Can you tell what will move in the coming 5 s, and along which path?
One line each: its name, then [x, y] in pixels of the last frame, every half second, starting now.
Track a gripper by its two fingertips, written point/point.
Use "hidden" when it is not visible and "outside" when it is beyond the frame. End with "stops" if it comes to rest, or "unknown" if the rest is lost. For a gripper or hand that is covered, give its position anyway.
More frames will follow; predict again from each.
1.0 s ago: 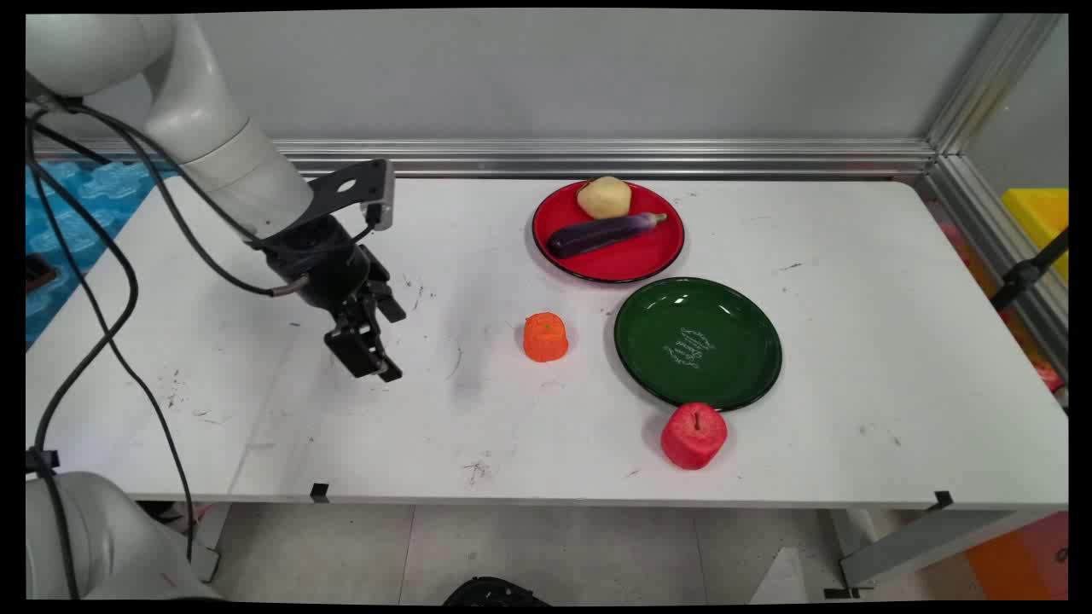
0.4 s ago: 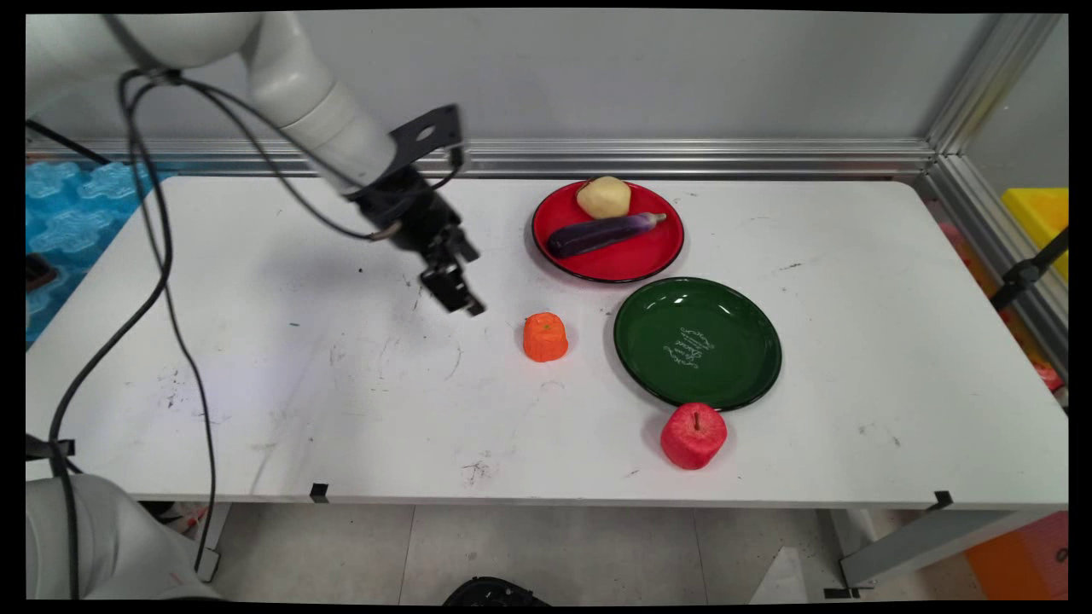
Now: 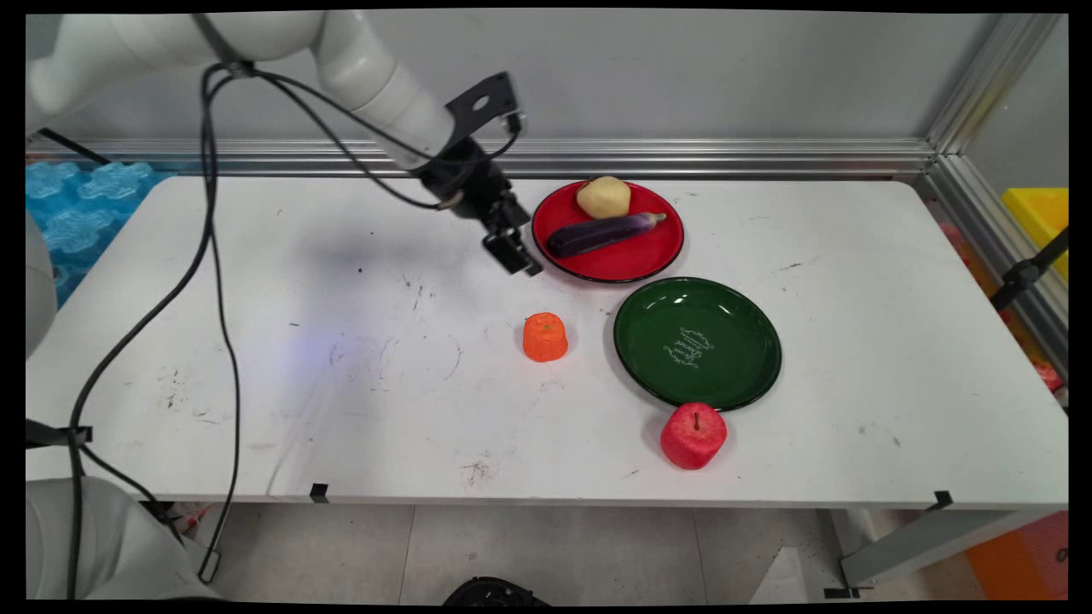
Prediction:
purple eggplant: [602, 234] [602, 234] [602, 234] [602, 234] [604, 235] [606, 237] [611, 232] [615, 228] [598, 242] [570, 264] [548, 282]
robot gripper: [536, 269]/[524, 220] [557, 245]/[548, 200] [565, 242]/[556, 200] [570, 249]/[561, 207] [572, 252]/[567, 218] [572, 254]/[572, 230] [572, 249]/[574, 227] [572, 245]/[576, 224] [550, 259]/[557, 236] [519, 279]/[530, 256] [493, 297]/[507, 272]

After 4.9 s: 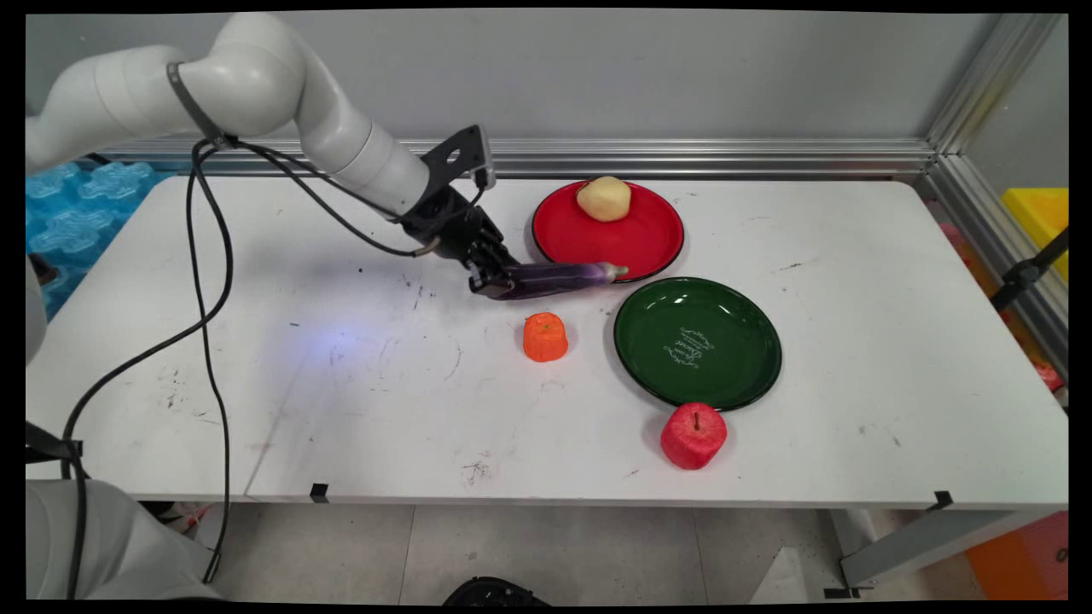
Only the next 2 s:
purple eggplant: [551, 278] [539, 292] [532, 297] stops
robot gripper: [497, 293]/[510, 269] [483, 306]/[500, 280] [478, 310]/[495, 285] [477, 317]/[497, 277] [476, 321]/[498, 273]

